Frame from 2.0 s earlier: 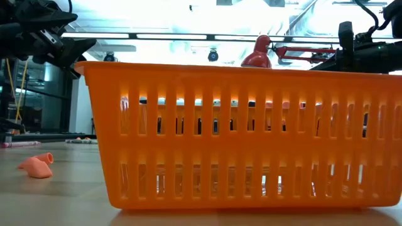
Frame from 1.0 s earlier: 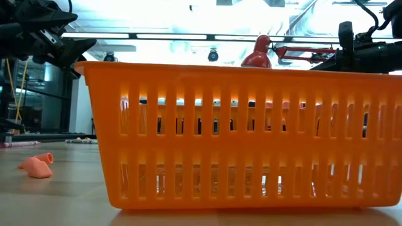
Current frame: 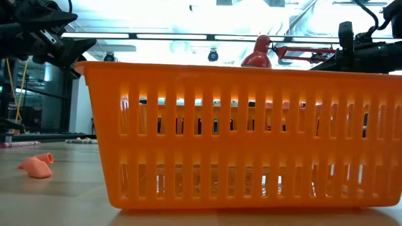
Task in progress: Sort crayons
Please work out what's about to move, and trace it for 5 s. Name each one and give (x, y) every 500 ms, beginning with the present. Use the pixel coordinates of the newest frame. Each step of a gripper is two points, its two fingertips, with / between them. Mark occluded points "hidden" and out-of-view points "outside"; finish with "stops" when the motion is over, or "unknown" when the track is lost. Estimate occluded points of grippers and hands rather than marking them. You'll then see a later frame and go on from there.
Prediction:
robot's left gripper: (94, 43)/(76, 21) (94, 43)/(76, 21) (94, 43)/(76, 21) (94, 43)/(76, 21) (94, 43)/(76, 21) (104, 25)/(93, 5) (133, 37)/(133, 25) (140, 81)/(148, 79) (132, 115)/(138, 116) (128, 132)/(131, 135) (128, 141)/(124, 144)

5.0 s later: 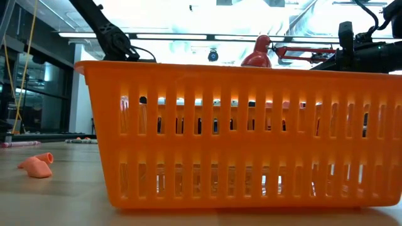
gray crayon: (74, 141) (74, 141) (74, 141) (75, 141) (69, 142) (50, 142) (44, 143) stops
gray crayon: (90, 142) (90, 142) (90, 142) (89, 142) (83, 142) (70, 142) stops
robot's left gripper: (128, 141)/(124, 144) (130, 142)/(123, 145) (128, 143)/(122, 145) (126, 143)/(123, 144) (127, 141)/(127, 142) (176, 86)/(176, 86) (200, 75)/(200, 75) (202, 91)/(202, 91) (201, 91)/(202, 91) (193, 37)/(195, 33) outside

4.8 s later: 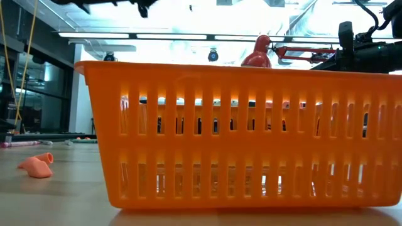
robot's right gripper: (307, 74)/(307, 74) (307, 74)/(307, 74) (310, 15)/(310, 15) (305, 96)/(305, 96) (322, 137)/(322, 137) (309, 124)/(312, 124) (318, 127)/(326, 126) (318, 140)/(326, 137) (317, 149)/(323, 146) (329, 145)/(329, 145) (288, 115)/(288, 115)

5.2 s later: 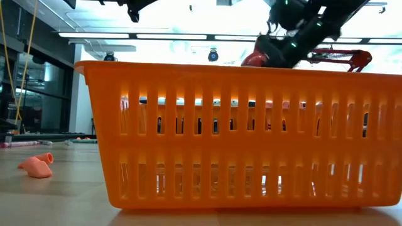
gray-brown crayon: hidden (215, 35) (216, 45) hidden hidden hidden hidden hidden hidden hidden hidden
robot's left gripper: outside (172, 13)/(171, 5) (175, 20)/(174, 13) (179, 31)/(178, 24) (178, 29)/(177, 22) (178, 31)/(177, 24) (178, 30)/(177, 23) (179, 28)/(177, 21) (164, 75)/(165, 74) (128, 120)/(127, 123) (119, 139)/(113, 141)
robot's right gripper: (247, 88)/(247, 89) (216, 45)/(216, 45) (216, 71)/(216, 71) (206, 115)/(207, 115) (212, 114)/(217, 115) (232, 63)/(234, 64) (270, 47)/(271, 53) (254, 26)/(255, 33) (247, 36)/(249, 42) (248, 37)/(249, 44) (248, 42)/(250, 48)

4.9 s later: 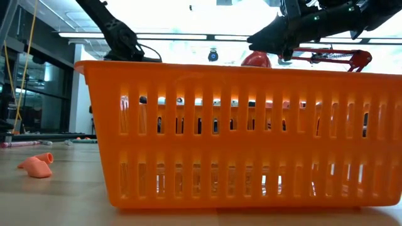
teal crayon: (84, 141) (84, 141) (84, 142) (77, 142) stops
robot's left gripper: (121, 136)/(116, 138) (122, 141)/(116, 143) (119, 143)/(118, 143) (118, 143)/(118, 143) (118, 141)/(118, 141) (144, 111)/(144, 111) (188, 37)/(188, 37) (188, 35)/(188, 35) (197, 69)/(197, 69) (204, 111)/(204, 111) (198, 93)/(200, 94)
robot's right gripper: (248, 41)/(250, 47) (249, 43)/(250, 49) (249, 44)/(250, 50) (249, 44)/(250, 50) (249, 44)/(250, 50) (249, 44)/(250, 50) (246, 41)/(247, 47) (240, 41)/(240, 47) (240, 40)/(240, 46) (240, 43)/(241, 48) (240, 44)/(241, 49)

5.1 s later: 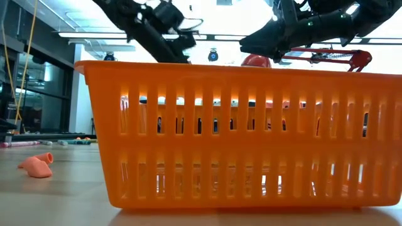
purple crayon: hidden hidden hidden hidden hidden hidden (219, 53) (220, 49) (213, 65) hidden hidden
robot's left gripper: (196, 84)/(199, 84) (183, 41)/(182, 33) (180, 26)/(178, 15) (180, 23)/(178, 12) (180, 23)/(178, 12) (180, 23)/(178, 12) (181, 24)/(178, 14) (180, 30)/(180, 21) (180, 25)/(180, 17) (180, 29)/(180, 21) (180, 29)/(180, 21)
robot's right gripper: (240, 44)/(241, 49) (261, 88)/(265, 89) (294, 134)/(298, 133) (298, 145)/(303, 145) (299, 149)/(303, 147) (270, 134)/(270, 134) (219, 59)/(219, 59) (222, 45)/(222, 45) (204, 93)/(204, 93) (203, 107)/(205, 107) (224, 70)/(228, 72)

